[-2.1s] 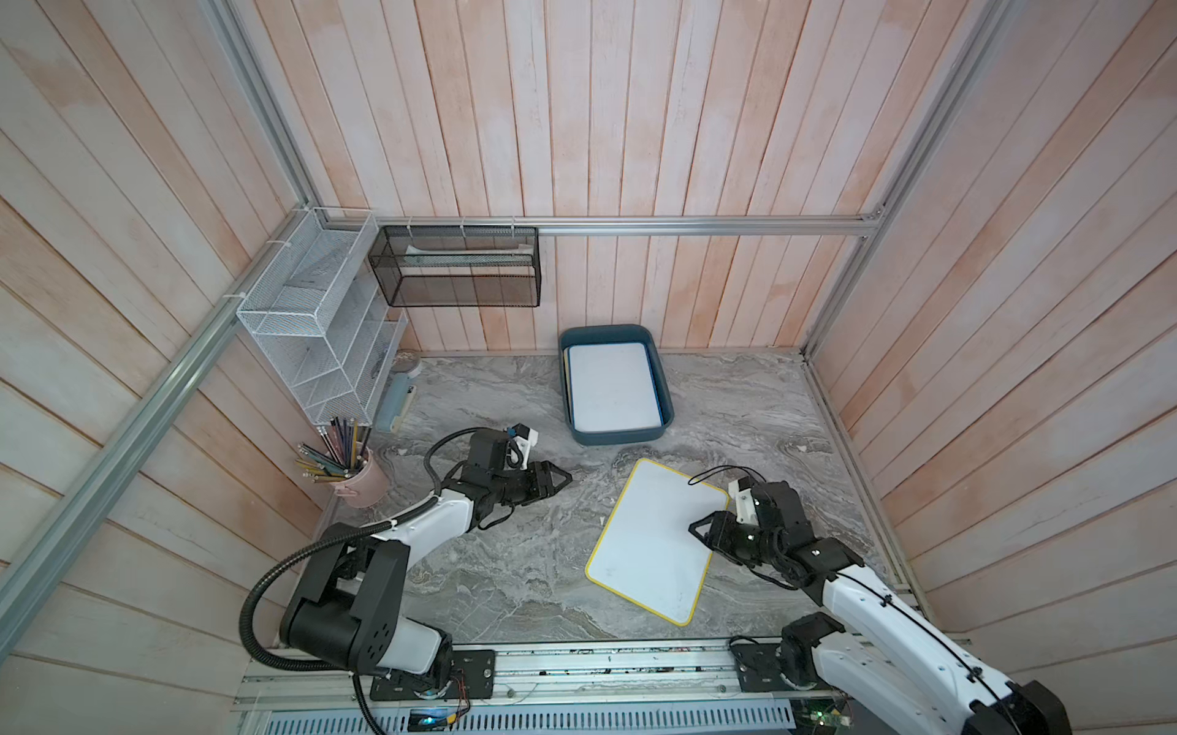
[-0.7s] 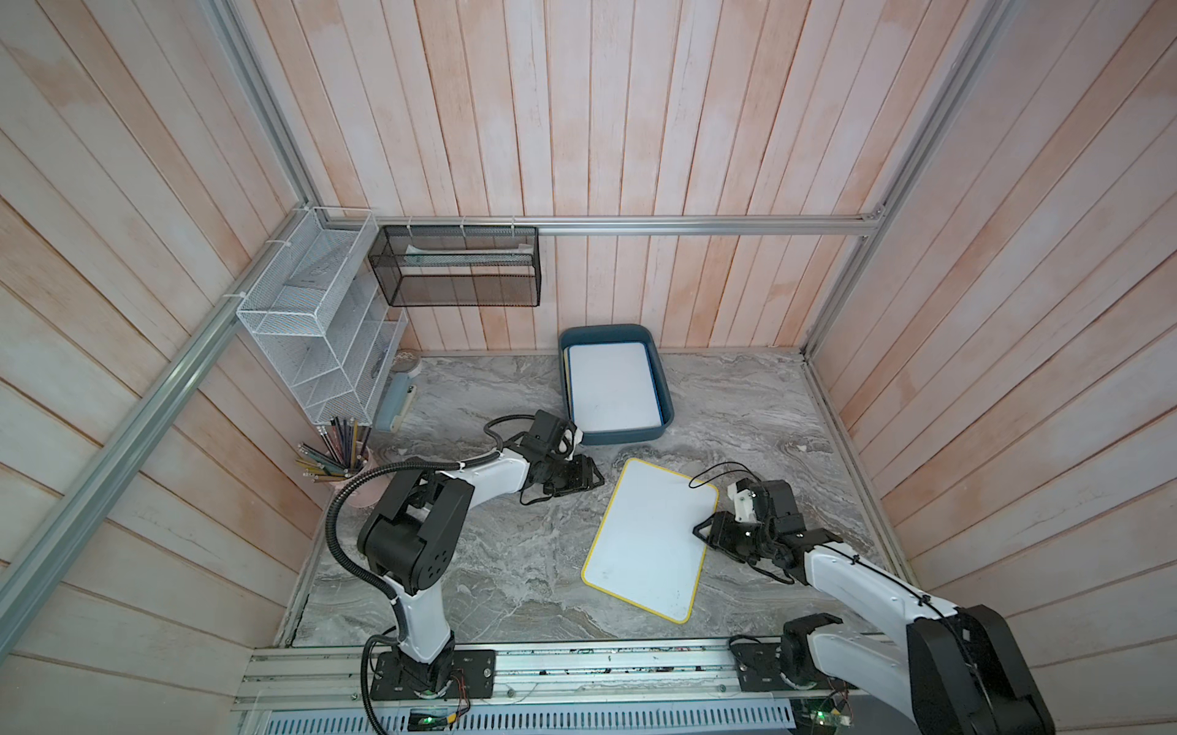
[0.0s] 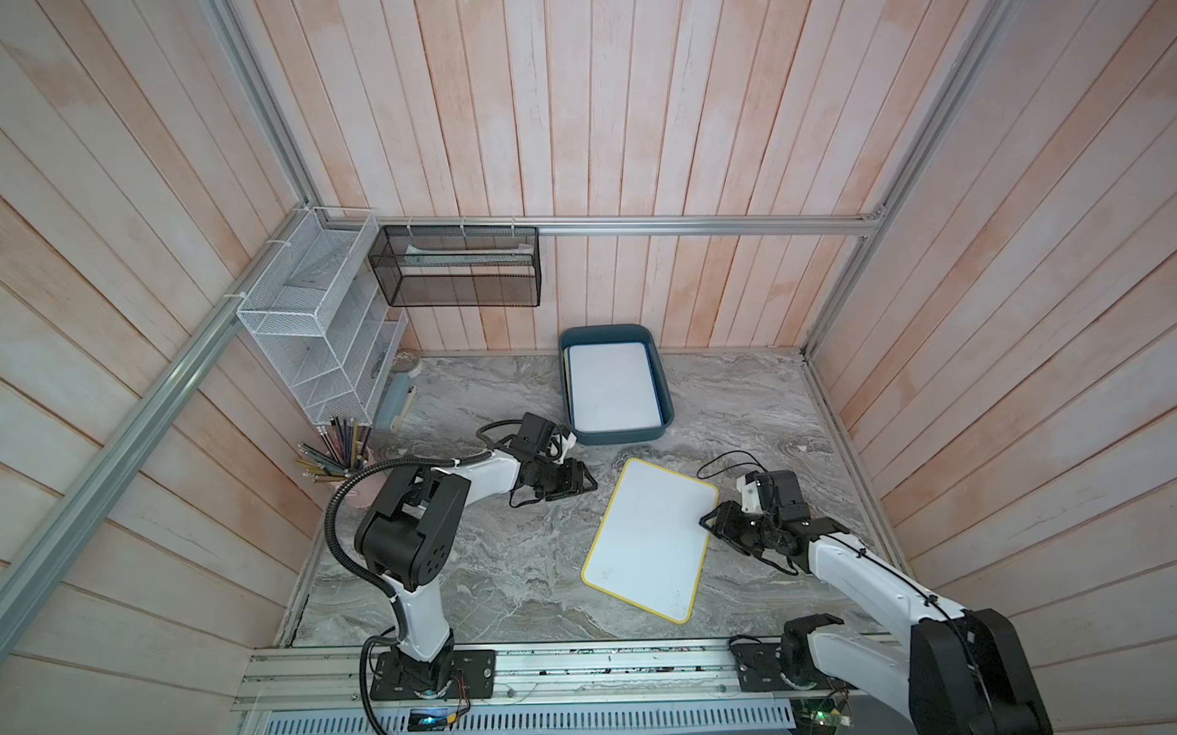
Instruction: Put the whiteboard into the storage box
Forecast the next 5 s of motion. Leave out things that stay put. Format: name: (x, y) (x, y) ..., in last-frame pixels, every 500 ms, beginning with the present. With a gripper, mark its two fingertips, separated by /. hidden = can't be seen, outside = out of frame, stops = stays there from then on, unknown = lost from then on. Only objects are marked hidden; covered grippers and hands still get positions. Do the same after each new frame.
yellow-framed whiteboard: (651, 537) (644, 535) (638, 533) (638, 533) (638, 532) (640, 524) (642, 516) (641, 510) (636, 508) (629, 510) (636, 518)
robot's left gripper: (578, 491)/(597, 487) (588, 506)/(605, 502) (582, 515)/(598, 510) (585, 524)/(601, 520) (585, 524)/(601, 519) (585, 524)/(601, 519) (585, 524)/(601, 518) (585, 524)/(601, 518) (585, 524)/(601, 518) (584, 505)/(600, 500) (589, 506)/(605, 502)
robot's right gripper: (702, 521)/(716, 531) (682, 501)/(694, 509) (680, 489)/(693, 498) (676, 521)/(690, 529) (674, 506)/(686, 516) (674, 489)/(684, 499) (669, 467)/(678, 475) (664, 458)/(670, 465) (663, 455)/(665, 461) (642, 528)/(644, 541) (646, 524)/(647, 536)

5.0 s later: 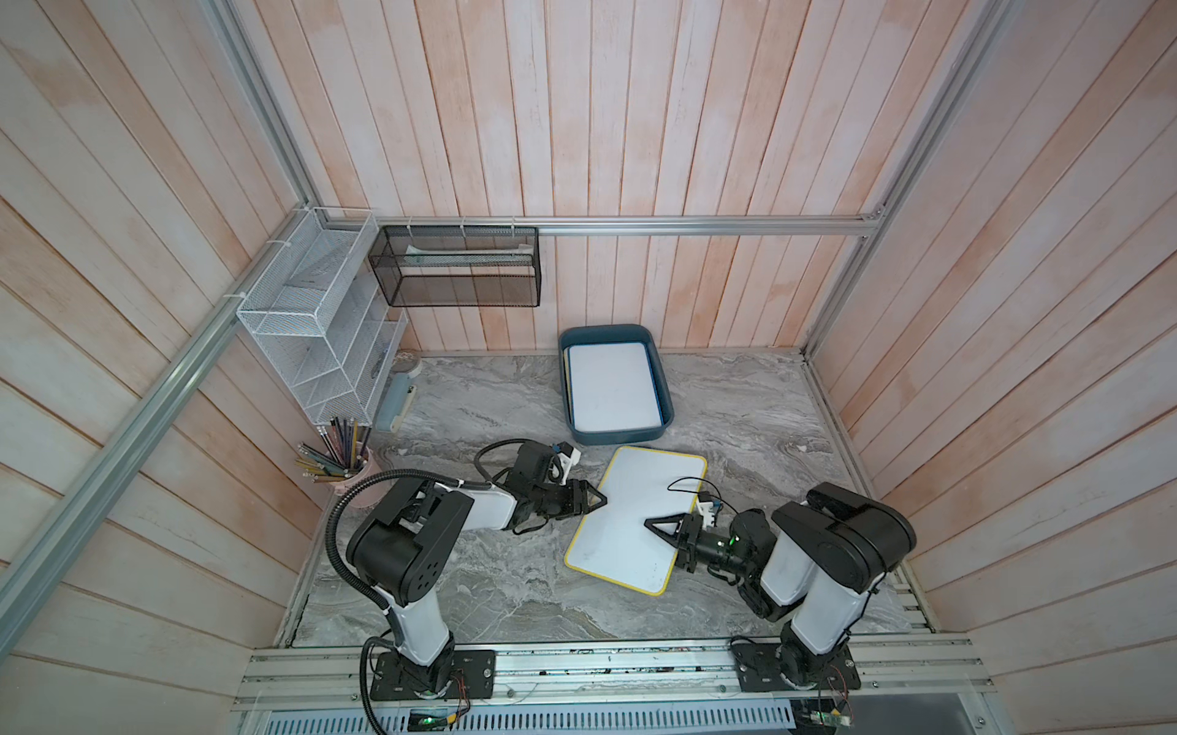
yellow-framed whiteboard: (636, 518) (634, 515) (636, 516) (639, 512) (643, 507) (647, 502) (645, 496) (646, 472) (653, 428) (667, 370) (650, 356)
robot's left gripper: (589, 507)/(606, 503) (582, 514)/(600, 509) (580, 515)/(597, 510) (580, 515)/(597, 509) (568, 512)/(582, 504) (574, 504)/(587, 497) (568, 501)/(579, 493) (564, 493)/(575, 485) (560, 480)/(571, 472) stops
robot's right gripper: (646, 524)/(647, 535) (647, 517)/(654, 526) (662, 511)/(672, 522) (671, 512)/(673, 514) (679, 503)/(680, 504) (683, 496)/(683, 497) (682, 491)/(683, 491) (682, 464)/(683, 465) (691, 422)/(691, 423) (704, 368)/(704, 369) (677, 348)/(677, 349)

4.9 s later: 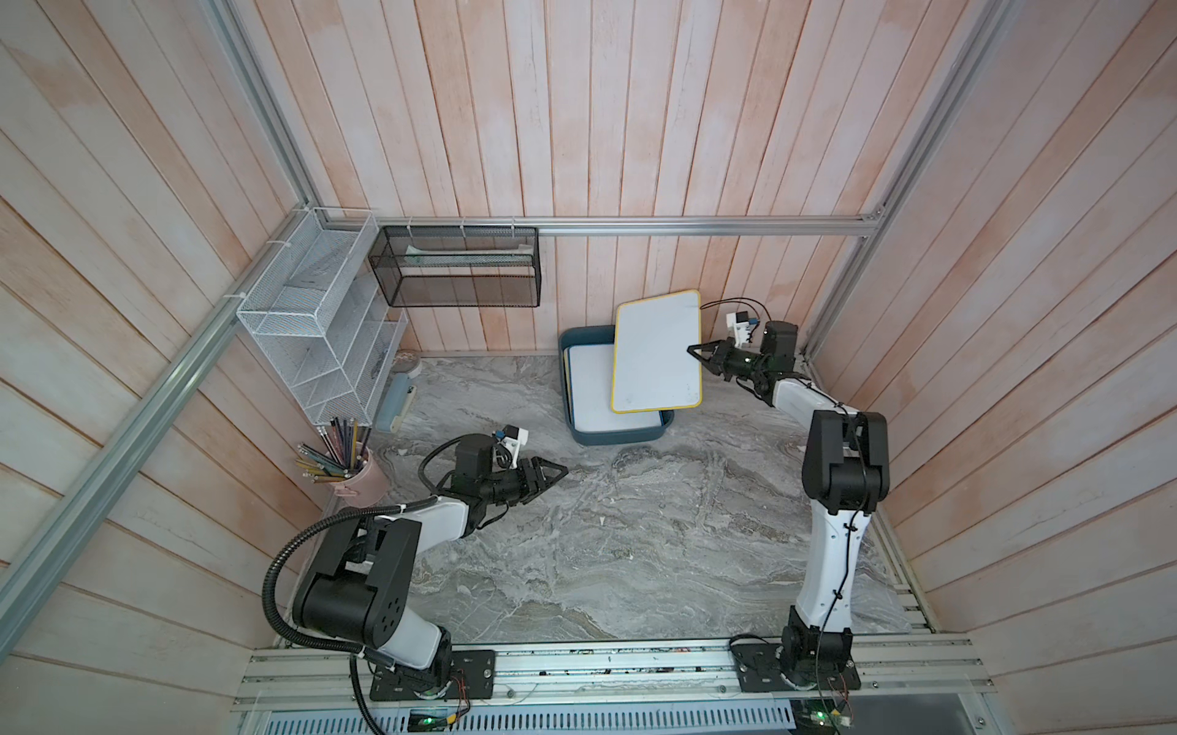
yellow-framed whiteboard: (658, 353) (622, 367) (611, 376) stops
robot's left gripper: (555, 479)/(567, 470) (554, 475)/(566, 467) (553, 473)/(565, 465) (549, 474)/(562, 465) (535, 454)/(549, 445) (481, 431)/(503, 419) (440, 442)/(473, 429) (410, 455)/(447, 441) (423, 461)/(462, 455) (435, 440)/(478, 440) (437, 443)/(480, 443)
robot's right gripper: (688, 348)/(688, 349) (652, 356)/(652, 357) (636, 360)/(639, 365) (646, 357)/(654, 362) (657, 363)/(667, 365) (705, 407)/(721, 407) (771, 439)/(803, 451) (786, 454)/(820, 468) (787, 451)/(822, 464) (766, 442)/(811, 452) (761, 440)/(807, 448)

